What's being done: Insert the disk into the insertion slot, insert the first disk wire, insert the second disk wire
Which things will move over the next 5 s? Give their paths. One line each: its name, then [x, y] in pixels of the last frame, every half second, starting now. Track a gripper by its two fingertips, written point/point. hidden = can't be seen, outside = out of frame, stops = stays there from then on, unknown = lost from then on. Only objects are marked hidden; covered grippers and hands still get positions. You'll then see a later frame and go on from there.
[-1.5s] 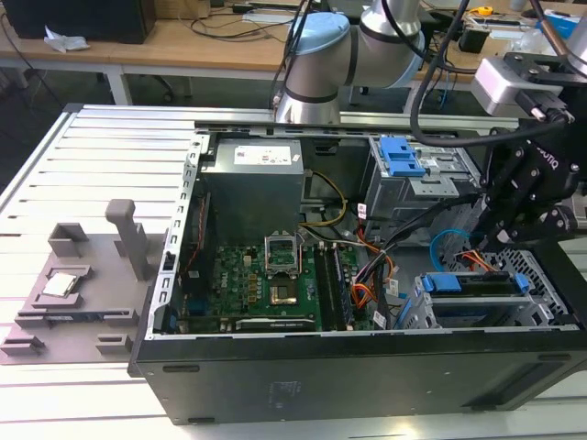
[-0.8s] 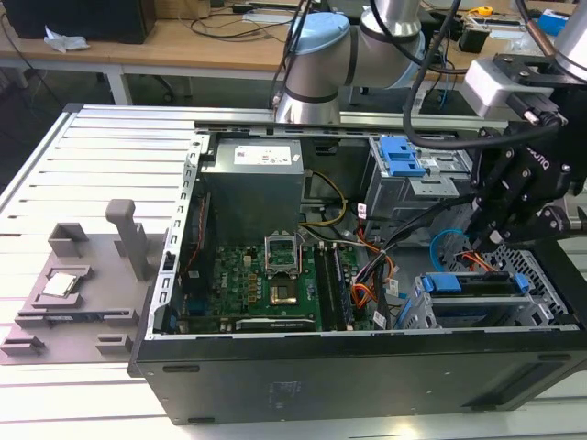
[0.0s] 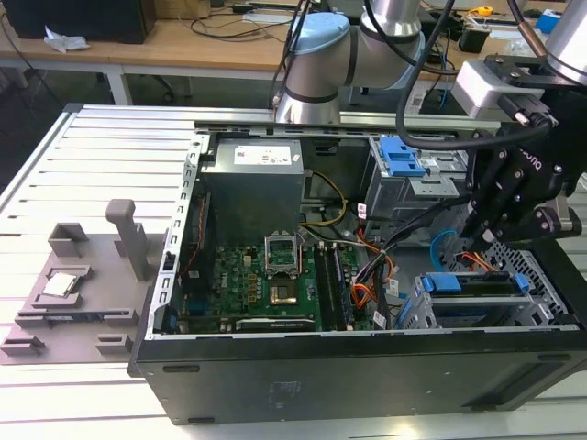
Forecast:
blue SATA data cable: [441, 243] [444, 245] [447, 248] [449, 250] stops
gripper: [464, 232]/[473, 248] [467, 237]/[470, 242] [467, 238]/[470, 243] [473, 249]/[476, 255] [476, 258]/[479, 263] [474, 261]/[477, 267] stops

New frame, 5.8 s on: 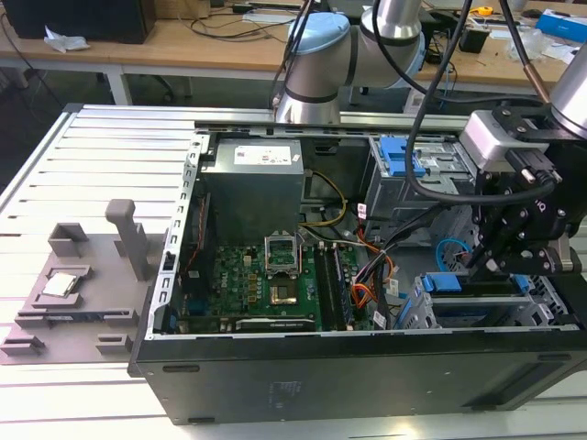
gripper: [472, 266]/[475, 271] [472, 267]/[474, 272] [471, 269]/[473, 274] [470, 270]/[473, 275] [470, 270]/[473, 276] [469, 267]/[474, 279] [475, 259]/[481, 270] [485, 245]/[491, 256] [489, 240]/[495, 250] [492, 243]/[493, 244] [493, 242]/[493, 243]

